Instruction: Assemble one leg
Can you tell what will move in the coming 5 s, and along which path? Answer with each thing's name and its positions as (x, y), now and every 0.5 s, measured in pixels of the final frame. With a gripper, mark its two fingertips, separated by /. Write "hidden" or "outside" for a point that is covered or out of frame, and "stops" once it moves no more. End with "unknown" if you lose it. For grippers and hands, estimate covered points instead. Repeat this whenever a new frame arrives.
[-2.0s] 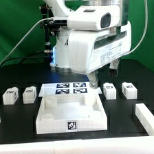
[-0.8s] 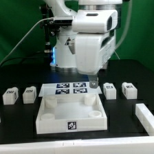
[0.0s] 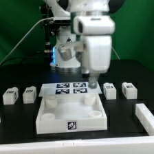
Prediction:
white square tabletop: (71, 113) (71, 113) (71, 113) (71, 113) (72, 114) (73, 114) (77, 115) (91, 120) (106, 125) (112, 125) (112, 125)
gripper: (96, 86)/(89, 79) (75, 95)/(72, 86) (74, 98)/(72, 89) (73, 106)/(71, 96) (72, 102)/(72, 100) (72, 102)/(72, 101) (72, 102)/(72, 101) (89, 107)/(89, 106) (101, 113)/(101, 111) (107, 112)/(106, 111) (107, 115)/(105, 109)

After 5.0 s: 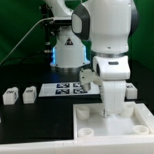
gripper: (107, 115)/(105, 109) (109, 118)/(104, 106) (109, 118)/(104, 106) (109, 107)/(108, 95) (124, 93)/(137, 85) (129, 89)/(151, 86) (123, 87)/(144, 84) (125, 84)/(147, 82) (125, 88)/(146, 85) (124, 92)/(144, 90) (125, 92)/(142, 90)

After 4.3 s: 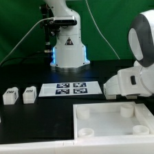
white table leg with markers: (129, 90) (130, 90) (131, 90) (131, 90) (131, 88) (132, 80) (127, 64) (124, 63) (124, 64) (131, 68) (137, 69)
gripper: (124, 92)/(145, 89) (124, 92)/(144, 90) (129, 92)/(138, 91) (129, 92)/(138, 91) (129, 92)/(138, 91) (130, 82)/(139, 80) (124, 63)/(135, 61) (116, 53)/(129, 51) (115, 55)/(127, 53) (126, 59)/(139, 57) (129, 57)/(143, 54)

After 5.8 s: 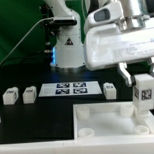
white table leg with markers: (144, 96) (142, 105) (142, 110) (142, 114) (141, 114) stops
gripper: (136, 85)/(150, 83) (133, 93)/(147, 90) (134, 99)/(148, 96) (134, 104)/(148, 101) (133, 104)/(150, 101) (126, 106)/outside (126, 106)/outside (123, 92)/outside (123, 91)/outside (129, 104)/outside (132, 106)/outside

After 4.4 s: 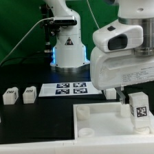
white table leg with markers: (140, 114) (140, 114) (141, 114) (142, 115) (142, 115) (142, 115) (142, 115) (142, 115) (143, 115) stops
gripper: (129, 102)/outside (130, 107)/outside (136, 104)/(152, 104) (135, 106)/(149, 109) (142, 106)/(149, 112) (138, 104)/(153, 116) (131, 106)/outside (126, 111)/outside (134, 112)/(152, 110) (136, 110)/(151, 113) (143, 110)/(148, 116)

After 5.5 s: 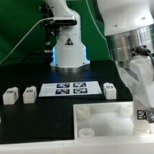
gripper: (142, 109)/(150, 118) (133, 111)/outside (128, 113)/outside (134, 113)/outside (137, 112)/(150, 115) (145, 113)/(148, 119) (144, 110)/(153, 122) (135, 112)/outside (126, 114)/outside (134, 114)/(151, 114) (136, 113)/(148, 116)

